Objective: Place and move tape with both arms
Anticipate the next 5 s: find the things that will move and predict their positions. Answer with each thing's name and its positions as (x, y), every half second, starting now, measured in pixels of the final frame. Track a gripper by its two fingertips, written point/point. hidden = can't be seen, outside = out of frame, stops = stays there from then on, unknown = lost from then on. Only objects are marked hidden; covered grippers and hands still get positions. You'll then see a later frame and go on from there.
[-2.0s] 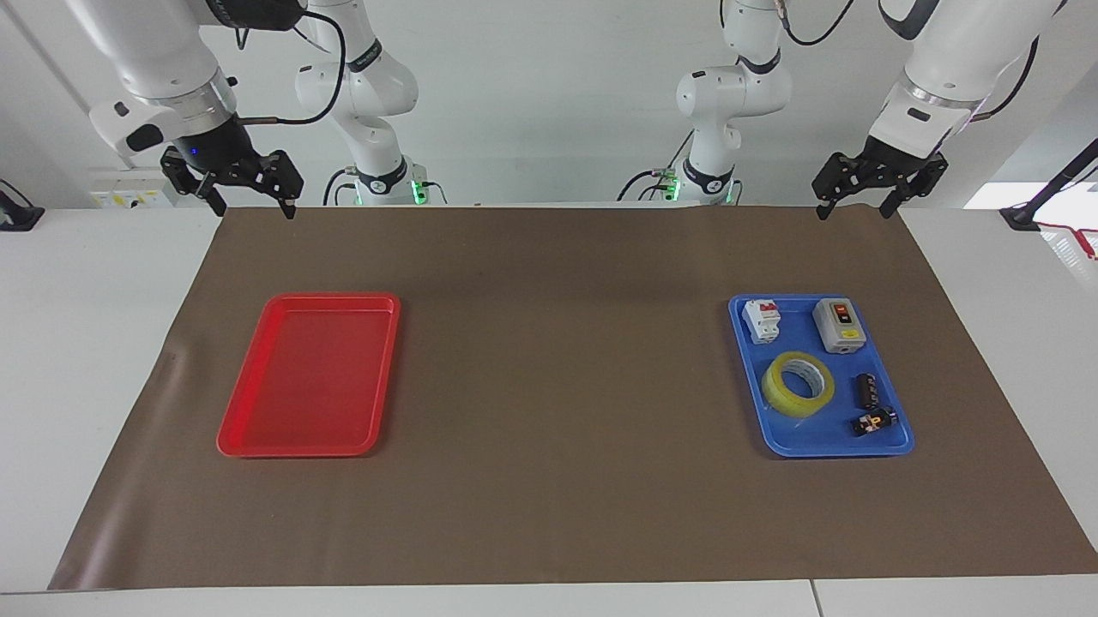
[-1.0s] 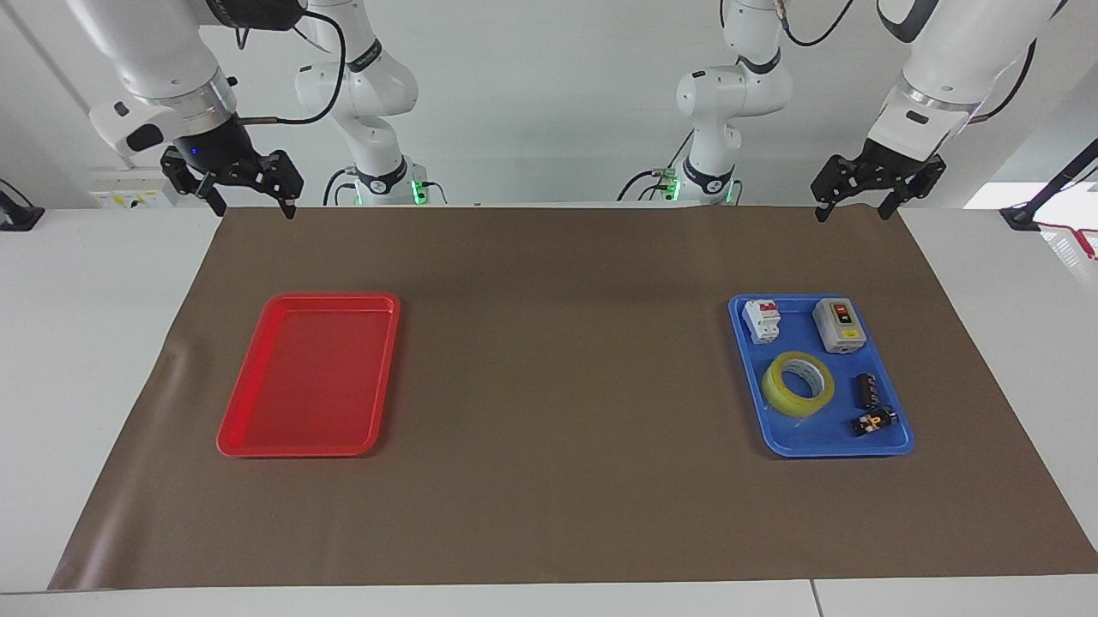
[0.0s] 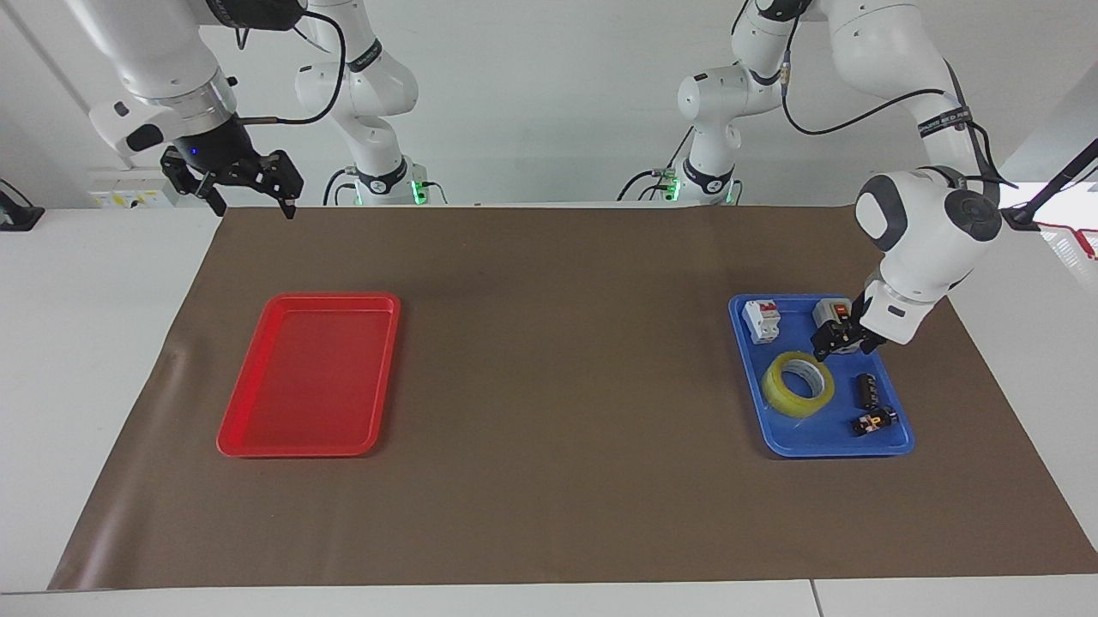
yellow tape roll: (798, 384) (798, 384) (797, 383) (778, 369) (672, 354) (550, 362) (535, 372) stops
robot's left gripper: (823, 356)/(867, 349) (813, 371)/(847, 365) (815, 380)/(830, 377) (826, 368)/(836, 365) (688, 347)/(698, 343) (556, 349)/(566, 345) (552, 365)/(562, 360) (553, 375)/(593, 354) (689, 340)/(733, 316) (811, 287)/(864, 276) (820, 218)/(877, 213)
robot's right gripper: (223, 210)/(288, 213) (223, 210)/(288, 213) (223, 210)/(288, 213) (223, 210)/(288, 213) (223, 210)/(288, 213) (223, 210)/(288, 213) (226, 213)/(291, 213) (226, 215)/(292, 212) (258, 228)/(323, 221) (418, 313)/(475, 305) (492, 372)/(540, 363)

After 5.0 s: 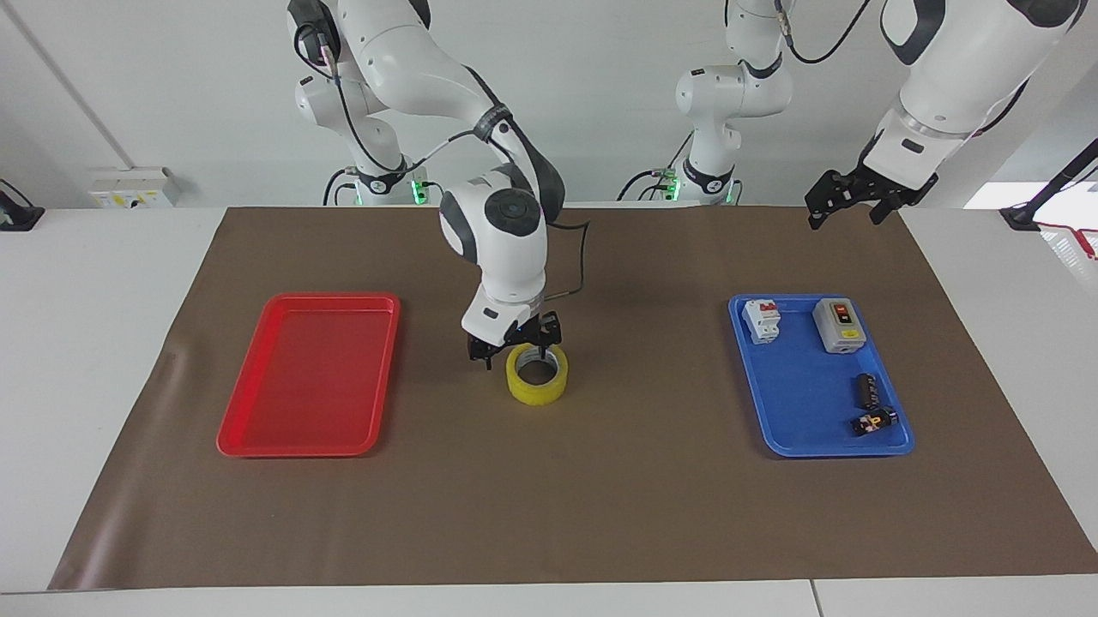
yellow tape roll: (537, 372) (537, 372) (533, 365) (502, 355) (335, 333) (312, 351) (317, 357) stops
robot's right gripper: (491, 370)/(540, 360) (487, 382)/(532, 368) (499, 382)/(518, 376) (470, 370)/(481, 367) (306, 352)/(318, 347) (284, 371)/(295, 367) (290, 377)/(301, 372) (287, 385)/(305, 379) (236, 336)/(296, 331) (198, 229)/(265, 236) (200, 211)/(266, 217)

